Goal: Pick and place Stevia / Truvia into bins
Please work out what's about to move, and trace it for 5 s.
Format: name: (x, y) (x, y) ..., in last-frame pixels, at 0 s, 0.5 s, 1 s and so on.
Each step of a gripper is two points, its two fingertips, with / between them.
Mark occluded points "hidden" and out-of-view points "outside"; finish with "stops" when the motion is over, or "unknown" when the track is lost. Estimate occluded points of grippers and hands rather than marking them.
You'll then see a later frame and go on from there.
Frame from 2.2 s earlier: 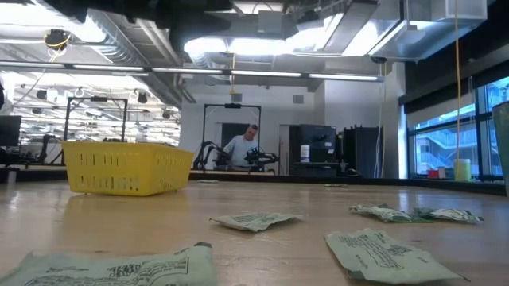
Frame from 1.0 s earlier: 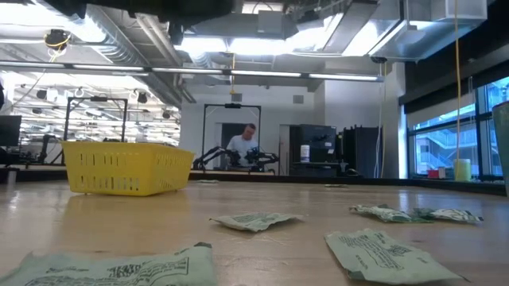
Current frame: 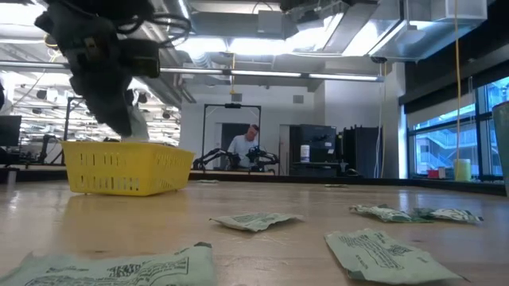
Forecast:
green sweetener packet: (448, 214) (448, 214) (448, 214) (448, 214) (448, 214) (448, 214) (448, 214) (451, 214) (368, 138) (264, 43) hidden
robot's left gripper: (130, 135)/(129, 135) (140, 141)/(140, 136) (175, 78)/(175, 70) (181, 70)/(180, 62) (181, 70)/(180, 62) (180, 70)/(180, 62) (181, 70)/(180, 62) (181, 71)/(180, 63) (181, 71)/(181, 63) (216, 38)/(208, 28) outside
robot's right gripper: outside/(283, 11) (316, 10)/(321, 23) (357, 43)/(363, 53) (415, 138)/(420, 138) (457, 187)/(459, 184) (432, 188)/(436, 187) (435, 194)/(440, 192) (470, 237)/(471, 234) (464, 218)/(464, 218) (271, 54)/(271, 54) outside

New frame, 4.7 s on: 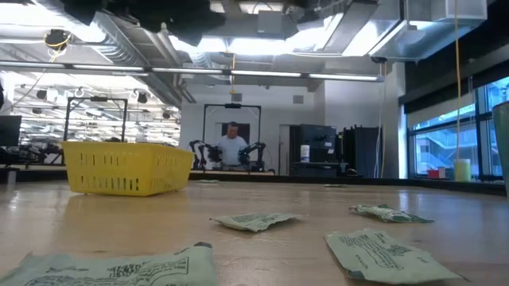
green sweetener packet: (223, 5) hidden hidden hidden hidden (196, 13) (141, 115) (139, 140) hidden hidden hidden
robot's left gripper: (225, 23)/(211, 11) outside outside outside outside (194, 8)/(194, 7) (144, 112)/(144, 112) (141, 145)/(141, 145) (164, 109)/(162, 105) (172, 82)/(170, 76) (172, 82)/(170, 76)
robot's right gripper: outside outside outside outside outside (263, 14)/(271, 29) (274, 42)/(281, 51) (262, 54)/(270, 66) (313, 81)/(318, 89) (349, 145)/(355, 147) (380, 207)/(383, 208)

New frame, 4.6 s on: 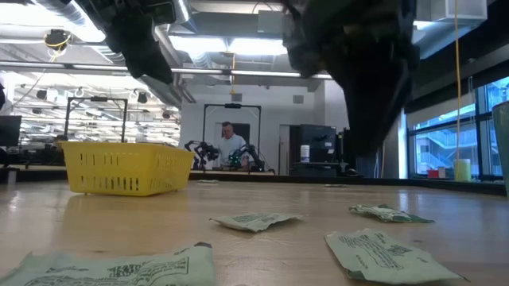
green sweetener packet: (390, 214) (394, 213) (398, 213) (395, 212) (317, 105) hidden hidden hidden hidden hidden (134, 139)
robot's left gripper: (172, 82)/(170, 76) (172, 82)/(170, 76) (172, 82)/(170, 76) (172, 81)/(171, 76) (189, 63)/(185, 58) outside outside outside outside (158, 40)/(157, 40) (132, 130)/(132, 130)
robot's right gripper: (360, 160)/(366, 163) (390, 214)/(392, 214) (414, 241)/(414, 239) (408, 236)/(408, 236) (332, 137)/(332, 137) outside outside outside outside outside (259, 54)/(261, 68)

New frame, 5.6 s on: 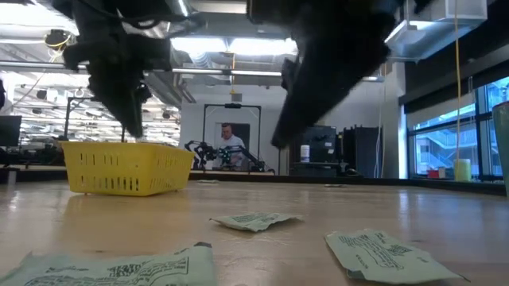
green sweetener packet: (255, 221) (255, 221) (257, 218) (254, 166) (212, 29) hidden hidden hidden hidden hidden hidden
robot's left gripper: (139, 139)/(136, 137) (171, 90)/(169, 84) (171, 89)/(169, 83) (170, 87)/(167, 81) (181, 10)/(163, 12) outside outside outside outside (142, 105)/(142, 105) (142, 152)/(142, 151)
robot's right gripper: (280, 143)/(275, 149) (288, 204)/(279, 201) (302, 250)/(297, 244) (311, 213)/(310, 213) (216, 16)/(216, 16) outside outside outside outside (271, 49)/(267, 69) (330, 122)/(313, 134)

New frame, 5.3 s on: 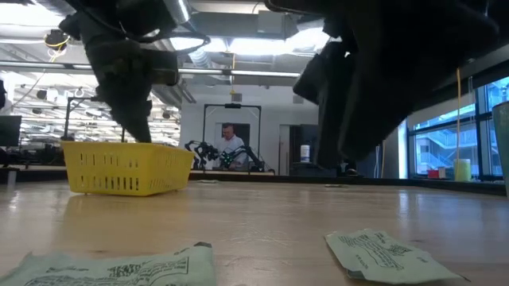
green sweetener packet: (386, 257) (384, 253) (383, 248) hidden hidden hidden hidden hidden hidden (141, 110) hidden
robot's left gripper: (149, 147)/(149, 144) (169, 114)/(168, 108) (169, 113)/(168, 108) (171, 110)/(169, 104) (192, 68)/(184, 63) outside outside outside outside (159, 63)/(159, 63) (153, 134)/(153, 132)
robot's right gripper: (342, 165)/(319, 173) (364, 229)/(339, 225) outside (367, 264)/(366, 264) (281, 97)/(281, 97) outside outside outside outside outside (203, 45)/(201, 67)

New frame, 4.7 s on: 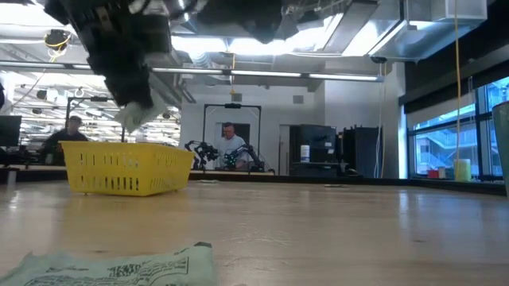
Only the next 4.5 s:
green sweetener packet: (113, 272) (113, 272) (113, 272) (97, 260) (110, 241) hidden hidden hidden hidden hidden
robot's left gripper: (151, 105)/(151, 105) (158, 140)/(158, 136) (176, 116)/(175, 110) (175, 116)/(174, 110) (174, 115)/(173, 109) (188, 84)/(185, 75) outside outside outside outside
robot's right gripper: outside/(201, 21) (206, 77)/(199, 96) (163, 171)/(154, 174) outside outside (221, 172)/(221, 172) outside outside outside outside

